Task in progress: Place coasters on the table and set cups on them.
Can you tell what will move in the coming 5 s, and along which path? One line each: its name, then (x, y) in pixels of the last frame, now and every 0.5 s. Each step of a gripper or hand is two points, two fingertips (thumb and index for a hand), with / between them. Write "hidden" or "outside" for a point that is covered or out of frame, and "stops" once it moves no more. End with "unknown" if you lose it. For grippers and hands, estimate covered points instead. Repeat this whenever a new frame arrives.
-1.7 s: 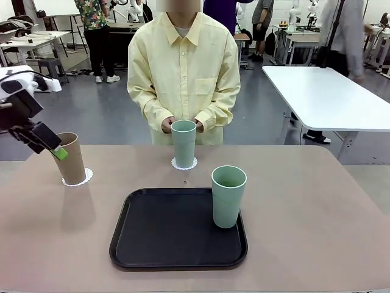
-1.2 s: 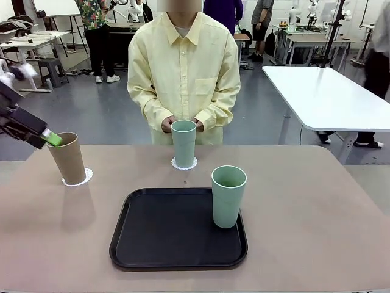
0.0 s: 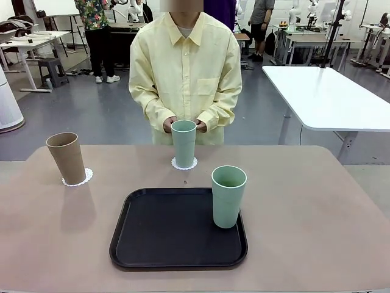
white paper coaster: hidden hidden (264, 149) (281, 166) (291, 177) stops
hand on the left: (180, 121)/(180, 127) (181, 120)/(180, 127) (180, 120)/(179, 126) (178, 119)/(177, 126) (177, 119)/(176, 126) (178, 119)/(178, 127) (179, 120)/(179, 128) (182, 120)/(181, 127) (182, 123)/(182, 131) (183, 126)/(182, 134) (183, 129)/(182, 137)
hand on the right: (191, 123)/(193, 128) (216, 124)/(216, 129) (266, 144)/(272, 148) (272, 150)/(279, 154) (259, 148)/(264, 153) (215, 134)/(217, 141) (171, 120)/(170, 128) (174, 120)/(172, 128) (177, 123)/(174, 131) (180, 126)/(177, 134) (183, 129)/(181, 137)
robot's right gripper: outside outside outside outside outside outside outside (379, 163)/(362, 147) (335, 170)/(322, 181) (324, 159)/(312, 175) (313, 144)/(311, 165)

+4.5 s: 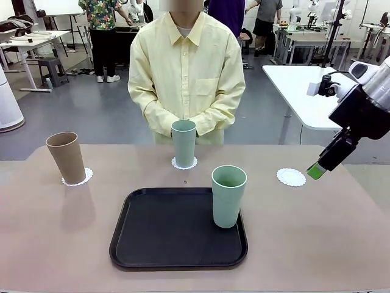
robot's right gripper: (324, 159)/(312, 175) (313, 144)/(311, 165) (283, 146)/(296, 170) (285, 146)/(299, 170) (286, 149)/(300, 173) (277, 181)/(290, 203) (264, 180)/(275, 201) (253, 187)/(264, 208) (244, 186)/(254, 207) (235, 188)/(243, 209) (227, 192)/(236, 213)

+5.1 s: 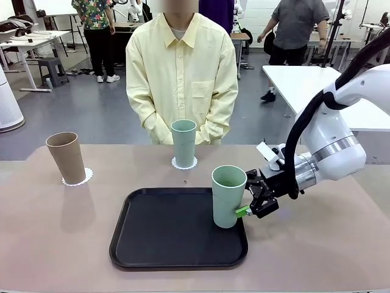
green plastic cup: (229, 196) (227, 198) (226, 189) (227, 179) (235, 166) (238, 160) (250, 149) (279, 127) (308, 106) (312, 108) (317, 111)
robot's right gripper: (226, 193)/(235, 214) (221, 199)/(227, 212) (220, 198)/(228, 214) (224, 176)/(233, 193) (229, 165)/(238, 181) (232, 158)/(243, 175) (237, 151)/(248, 168) (271, 117)/(277, 130) (304, 107)/(309, 119) (307, 108)/(313, 119) (308, 110)/(314, 120)

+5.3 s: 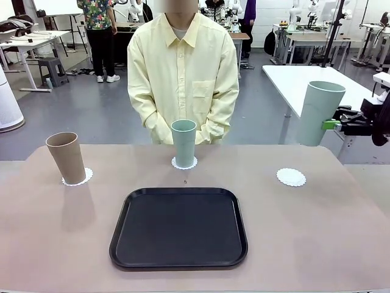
green plastic cup: (319, 113) (289, 150) (272, 177) (279, 191) (290, 202) (300, 211) (303, 214) (302, 213) stops
robot's right gripper: (314, 115)/(322, 124) (312, 130)/(321, 142) (308, 142)/(316, 154) (308, 142)/(315, 155) (309, 141)/(316, 154) (333, 128)/(336, 140) (362, 131)/(374, 149) (342, 164)/(362, 185) (342, 161)/(364, 186) (318, 170)/(340, 193) (295, 185)/(315, 206)

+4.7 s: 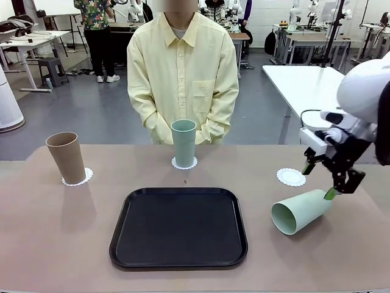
green plastic cup: (300, 211) (300, 211) (300, 211) (299, 212) (297, 213) (296, 209) (295, 200) (294, 192) (304, 152) (316, 112) (324, 104)
robot's right gripper: (306, 175)/(326, 198) (295, 188)/(315, 210) (301, 191)/(321, 212) (301, 194)/(321, 214) (299, 199)/(319, 219) (302, 211)/(308, 216) (300, 207)/(311, 217) (295, 191)/(313, 209) (304, 139)/(324, 159) (313, 110)/(324, 127) (318, 107)/(328, 123)

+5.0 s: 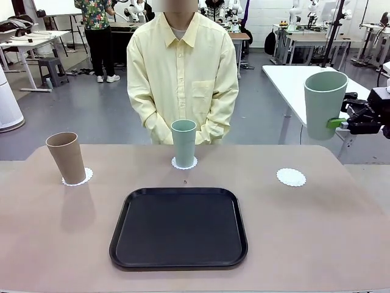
green plastic cup: (324, 104) (323, 106) (317, 119) (312, 131) (311, 140) (308, 141) (299, 147) (299, 152) (298, 155) (297, 157) (296, 158)
robot's right gripper: (318, 107)/(328, 123) (318, 107)/(327, 123) (310, 122)/(317, 135) (306, 134)/(313, 147) (306, 141)/(313, 154) (304, 142)/(311, 155) (293, 149)/(301, 161) (295, 153)/(302, 165) (295, 155)/(302, 167) (292, 159)/(299, 171) (291, 159)/(298, 170)

